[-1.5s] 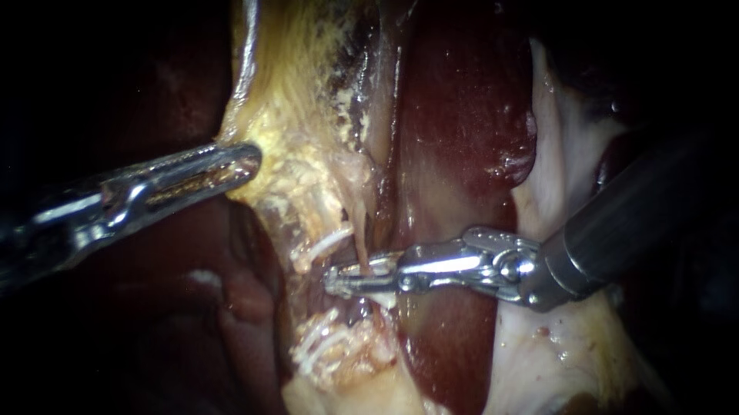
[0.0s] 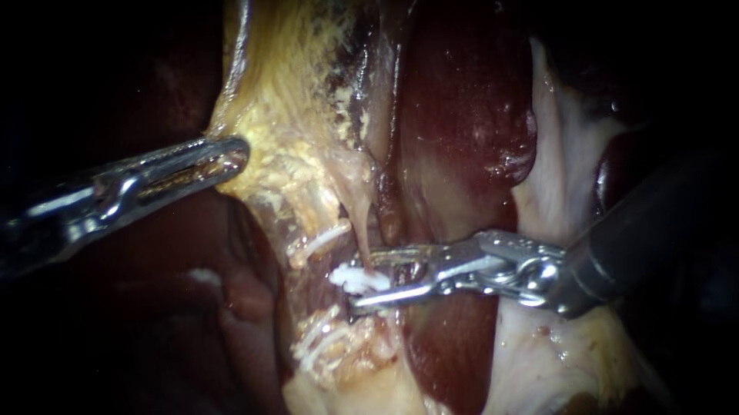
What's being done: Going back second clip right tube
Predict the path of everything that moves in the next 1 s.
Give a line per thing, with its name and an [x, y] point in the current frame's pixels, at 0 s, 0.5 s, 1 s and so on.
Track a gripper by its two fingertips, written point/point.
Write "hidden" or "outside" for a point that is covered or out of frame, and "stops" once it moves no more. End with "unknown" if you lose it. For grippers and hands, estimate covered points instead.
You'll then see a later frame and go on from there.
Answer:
right gripper: [366, 257]/[352, 304] [426, 203]/[426, 267] [455, 184]/[462, 259]

